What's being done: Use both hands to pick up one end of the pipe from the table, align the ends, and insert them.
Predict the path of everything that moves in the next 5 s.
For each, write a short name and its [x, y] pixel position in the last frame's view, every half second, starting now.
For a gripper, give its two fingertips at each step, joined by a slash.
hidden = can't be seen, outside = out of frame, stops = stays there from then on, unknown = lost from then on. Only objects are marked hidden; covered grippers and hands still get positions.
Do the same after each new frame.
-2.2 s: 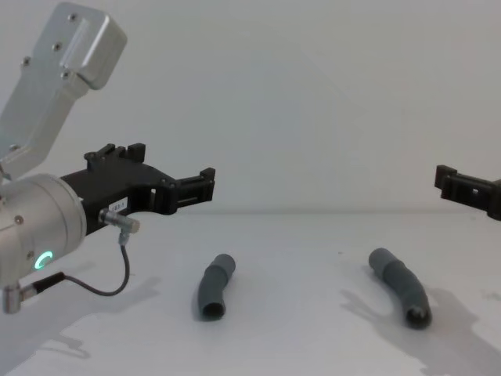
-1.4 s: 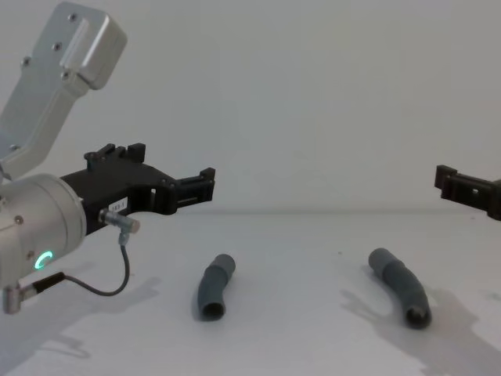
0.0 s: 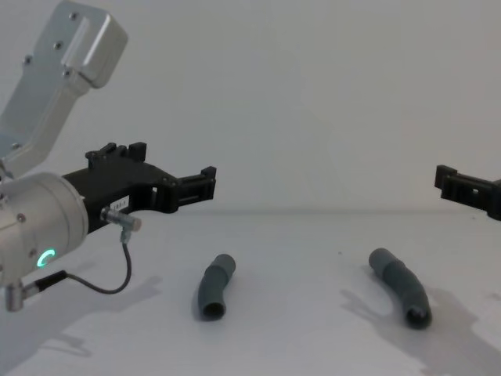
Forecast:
left gripper: [209, 175]/[139, 150] [236, 168]/[165, 153] [257, 181]/[185, 167] [270, 208]/[196, 187] [272, 229]/[199, 207] [268, 240]/[195, 222] [264, 251]/[192, 238] [261, 255]/[190, 244] [260, 264]/[191, 253] [259, 275]/[192, 262] [251, 277]/[204, 268]

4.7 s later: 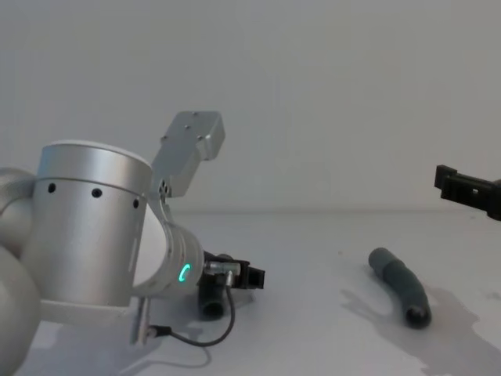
gray hose with white connector: [215, 284] [219, 284] [225, 276] [237, 256] [252, 231] [263, 221] [263, 226] [230, 234] [182, 237] [167, 244] [175, 251]
left gripper: [259, 279]/[193, 266] [246, 276]/[212, 270] [244, 269]/[223, 264] [256, 251]/[236, 246] [272, 229]/[253, 222] [284, 223]/[267, 213] [283, 229]/[268, 216] [250, 239]/[238, 225] [203, 244]/[194, 229] [188, 251]/[180, 235] [195, 258]/[186, 242]

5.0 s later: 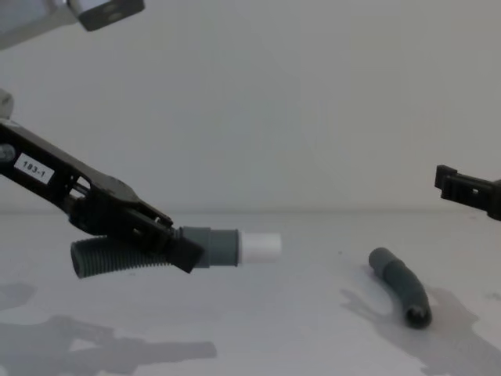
gray hose with socket end: [404, 285] [404, 285] [404, 285] [404, 285] [404, 285] [404, 285] [404, 285] [408, 284] [403, 283] [405, 278] [424, 277]
right gripper: [444, 176]/[499, 159] [420, 202]/[483, 184] [397, 228]/[464, 210] [388, 247]/[455, 229] [388, 260]/[453, 244] [389, 273]/[450, 259] [388, 278]/[427, 267] [399, 287]/[420, 279] [398, 283]/[415, 276] [399, 249]/[412, 245] [428, 196]/[439, 193]

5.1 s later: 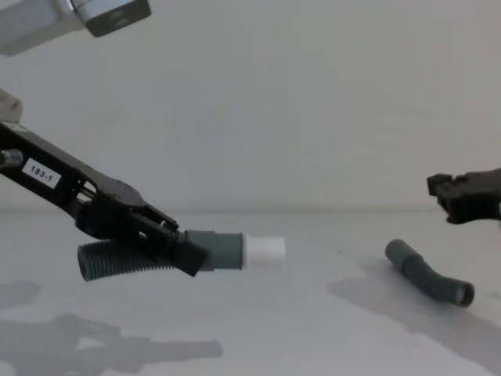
gray hose with socket end: [427, 277] [427, 277] [426, 277] [426, 277] [426, 277] [425, 277] [422, 276] [419, 275] [423, 271] [429, 269] [428, 247]
right gripper: [434, 186]/[445, 183] [439, 186]/[470, 173] [421, 211]/[476, 187] [411, 233]/[467, 210] [401, 255]/[458, 232] [396, 271]/[451, 248] [398, 276]/[445, 255] [400, 281]/[440, 262] [411, 281]/[438, 266] [420, 279]/[441, 267] [419, 255]/[441, 244]

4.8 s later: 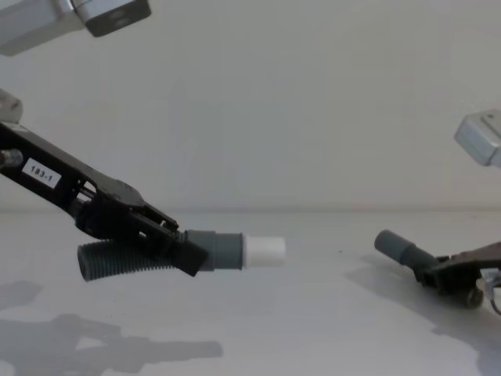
gray hose with socket end: [431, 267] [425, 216] [423, 154] [430, 125] [437, 106] [448, 127] [458, 148] [456, 173] [446, 200] [436, 227] [426, 232]
right gripper: [420, 275]/[442, 264] [416, 225]/[438, 215] [415, 164]/[438, 152] [424, 138]/[442, 118] [433, 123]/[448, 95] [448, 148]/[459, 114] [462, 173]/[469, 132] [463, 198]/[467, 155] [454, 224]/[456, 180] [445, 249]/[445, 205] [434, 252]/[433, 210]

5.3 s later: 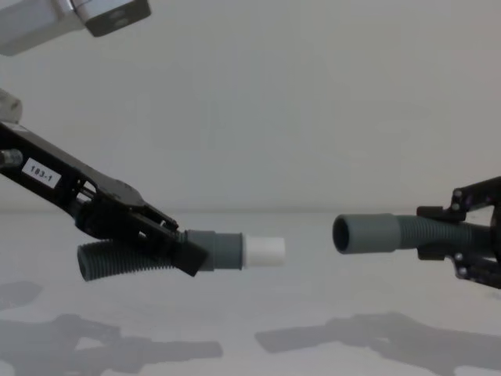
gray hose with white connector: [180, 255] [180, 255] [182, 254] [193, 250] [204, 245] [215, 242] [227, 241] [232, 241] [233, 241] [234, 241] [229, 240]
gray hose with socket end: [420, 234] [412, 234] [406, 234] stops
left gripper: [200, 261]/[191, 244] [200, 261]/[191, 244] [200, 261]/[192, 244] [211, 257]/[202, 240] [222, 252]/[213, 237] [232, 249]/[222, 233] [243, 247]/[232, 232] [247, 247]/[236, 232] [249, 248]/[238, 233] [250, 248]/[239, 233] [246, 247]/[235, 232]
right gripper: [427, 254]/[426, 212] [417, 254]/[416, 214] [412, 253]/[411, 213] stops

